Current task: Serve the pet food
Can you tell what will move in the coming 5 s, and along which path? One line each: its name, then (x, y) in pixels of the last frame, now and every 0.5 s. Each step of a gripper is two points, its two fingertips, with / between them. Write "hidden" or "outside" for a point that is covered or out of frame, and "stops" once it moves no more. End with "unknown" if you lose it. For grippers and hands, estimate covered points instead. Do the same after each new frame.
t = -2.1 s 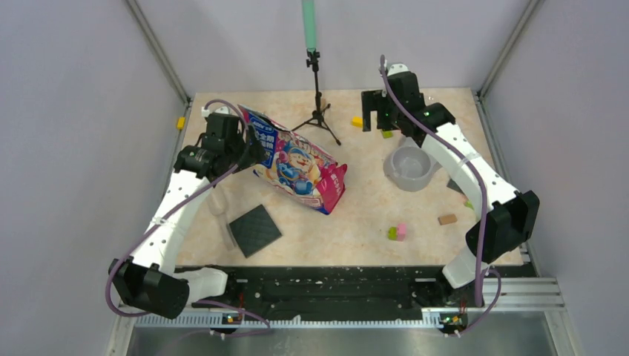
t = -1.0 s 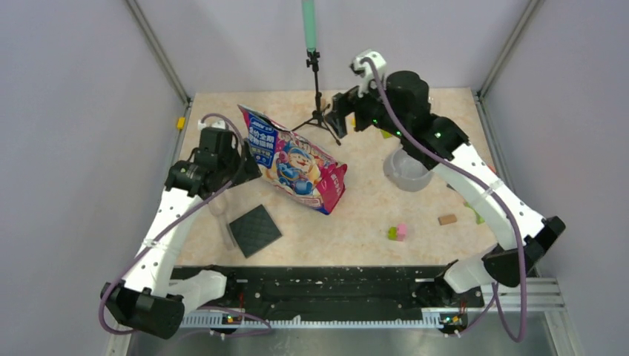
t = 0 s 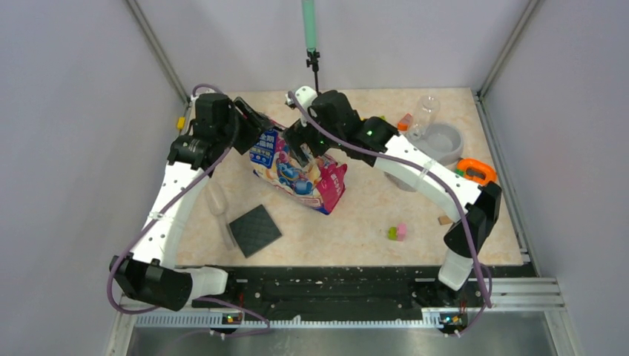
colorful pet food bag: (295, 162) (295, 162) (295, 162) (296, 162) (296, 162) (297, 161) (298, 158) (302, 157) stops
robot's left gripper: (259, 137)/(271, 124) (259, 134)/(270, 121) (266, 135)/(272, 128) (271, 130)/(271, 130) (271, 131)/(271, 131) (270, 132)/(270, 132) (266, 127)/(266, 127) (274, 106)/(274, 106) (269, 99)/(288, 91) (275, 125)/(297, 117) (284, 129)/(284, 129)
robot's right gripper: (292, 154)/(314, 133) (297, 146)/(320, 129) (295, 142)/(319, 127) (294, 131)/(319, 118) (299, 134)/(322, 121) (301, 144)/(320, 127) (312, 127)/(313, 127) (317, 139)/(317, 139) (301, 119)/(316, 118) (298, 115)/(317, 112) (307, 118)/(308, 118)

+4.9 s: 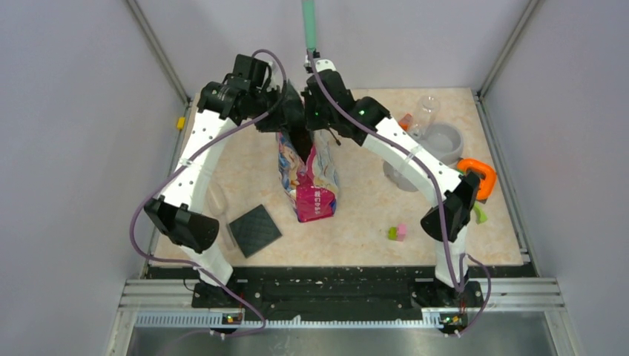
colorful pet food bag: (308, 158) (299, 151) (289, 141) stops
clear plastic scoop: (220, 210) (220, 210) (220, 210) (220, 210) (220, 210) (220, 210) (220, 210) (219, 210) (206, 177) (211, 109) (288, 105)
dark square baseplate: (255, 230) (255, 230) (255, 230) (255, 230) (255, 230) (255, 230) (255, 230) (277, 233) (295, 239) stops
robot's left gripper: (288, 129)/(288, 129) (268, 117)/(268, 117) (264, 99)/(264, 99) (256, 94)/(271, 90) (247, 86)/(268, 82) (202, 189)/(228, 172) (221, 240)/(235, 225) (224, 226)/(229, 218) (208, 182)/(213, 177) (204, 107)/(211, 104) (315, 136)/(322, 138)
robot's right gripper: (306, 118)/(307, 118) (318, 113)/(319, 113) (308, 108)/(309, 108) (298, 98)/(313, 101) (288, 90)/(310, 90) (335, 88)/(367, 83) (341, 101)/(373, 95) (344, 104)/(376, 99) (345, 100)/(376, 97) (348, 96)/(380, 94) (422, 94)/(458, 104)

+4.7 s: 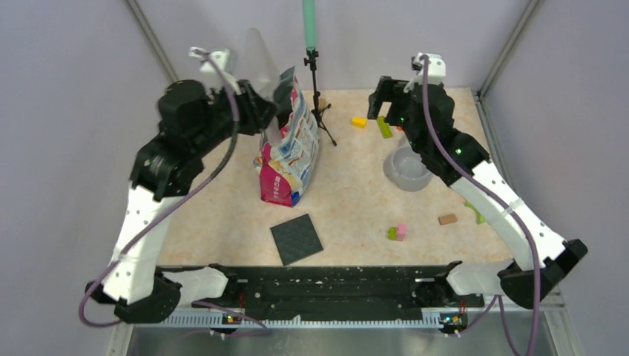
clear plastic scoop: (264, 80) (308, 126) (352, 172) (357, 169) (362, 165) stops
robot's left gripper: (272, 105)/(279, 106) (330, 153)/(337, 156) (354, 182)/(360, 183) (356, 178)/(365, 177) (354, 168)/(373, 168) (291, 84)/(307, 79) (255, 112)/(275, 105) (262, 122)/(271, 119) (261, 119)/(261, 119) (252, 118)/(252, 118) (263, 121)/(263, 121)
robot's right gripper: (372, 95)/(406, 98) (455, 98)/(492, 113) (447, 111)/(484, 125) (445, 114)/(481, 127) (437, 117)/(471, 130) (396, 106)/(424, 114) (291, 70)/(318, 76) (283, 98)/(309, 101) (306, 117)/(307, 118) (310, 125)/(310, 126) (313, 128)/(313, 129)

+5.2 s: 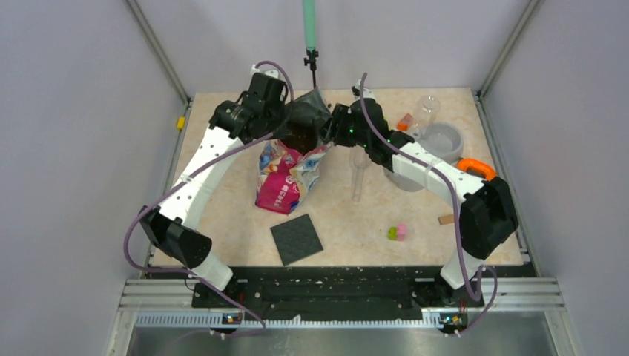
colorful pet food bag: (293, 154) (291, 152) (279, 149) (280, 155) (289, 162) (282, 157) (281, 157) stops
clear plastic scoop: (361, 164) (361, 164) (361, 164) (361, 164) (357, 166) (346, 169) (340, 173) (345, 171) (340, 173) (338, 173) (354, 165)
robot's left gripper: (283, 132)/(283, 132) (279, 131)/(279, 131) (247, 119)/(247, 119) (266, 131)/(266, 131) (288, 142)/(288, 142) (279, 135)/(279, 135) (274, 133)/(274, 133) stops
robot's right gripper: (319, 131)/(331, 134) (349, 144)/(376, 149) (349, 191)/(372, 194) (343, 187)/(366, 189) (349, 190)/(355, 189) (343, 202)/(362, 195) (348, 209)/(368, 198) (344, 207)/(368, 195) (339, 197)/(356, 190) (343, 192)/(348, 190) (355, 178)/(362, 177)

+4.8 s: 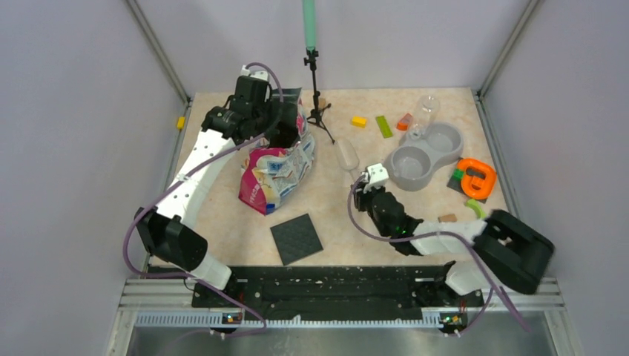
colorful pet food bag: (277, 155) (277, 155) (279, 157) (281, 160) (293, 169) (301, 175) (301, 174) (301, 171) (301, 168) (307, 180) (309, 182)
clear plastic scoop: (350, 164) (362, 167) (351, 141) (333, 133) (330, 159) (336, 174) (335, 176) (335, 178) (334, 180) (344, 196) (349, 200)
robot's left gripper: (272, 130)/(272, 130) (270, 130)/(270, 130) (270, 133)/(270, 133) (278, 134)/(278, 134) (296, 145)/(296, 145) (321, 166)/(321, 166) (298, 140)/(298, 140) (298, 135)/(298, 135) (316, 160)/(316, 160) (326, 184)/(326, 184) (327, 182)/(327, 182)
robot's right gripper: (354, 185)/(361, 183) (368, 188)/(375, 186) (365, 191)/(372, 188) (348, 152)/(355, 149) (337, 177)/(344, 176) (353, 200)/(360, 200) (318, 198)/(324, 198) (315, 193)/(321, 192) (340, 208)/(346, 207) (352, 211)/(358, 210) (359, 221)/(365, 219)

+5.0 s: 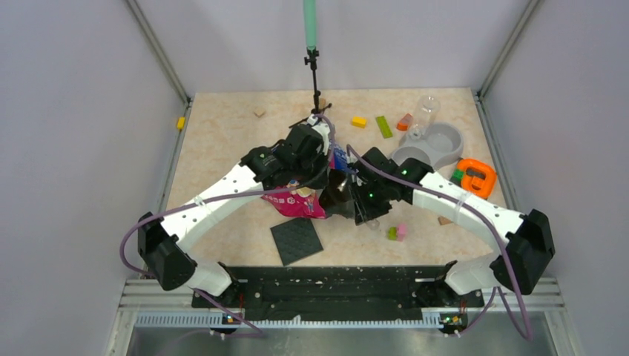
colorful pet food bag: (310, 182) (306, 173) (283, 163) (281, 166) (281, 166) (283, 165) (289, 165) stops
clear plastic scoop: (349, 201) hidden hidden (309, 177) (310, 175) (321, 179) (337, 175) (360, 171) (395, 164) (405, 170) (412, 172)
robot's left gripper: (327, 182)/(327, 182) (315, 176)/(315, 176) (287, 163)/(287, 163) (288, 164)/(288, 164) (290, 167)/(290, 167) (296, 161)/(296, 161) (313, 151)/(313, 151) (314, 151)/(314, 151) (315, 152)/(315, 152) (312, 154)/(312, 154) (309, 156)/(309, 156)
robot's right gripper: (359, 221)/(365, 219) (339, 204)/(345, 202) (312, 189)/(317, 186) (319, 191)/(323, 186) (328, 194)/(332, 189) (346, 203)/(350, 197) (359, 199)/(365, 194) (376, 198)/(383, 194) (407, 192)/(415, 189) (414, 192)/(421, 191) (414, 193)/(421, 193)

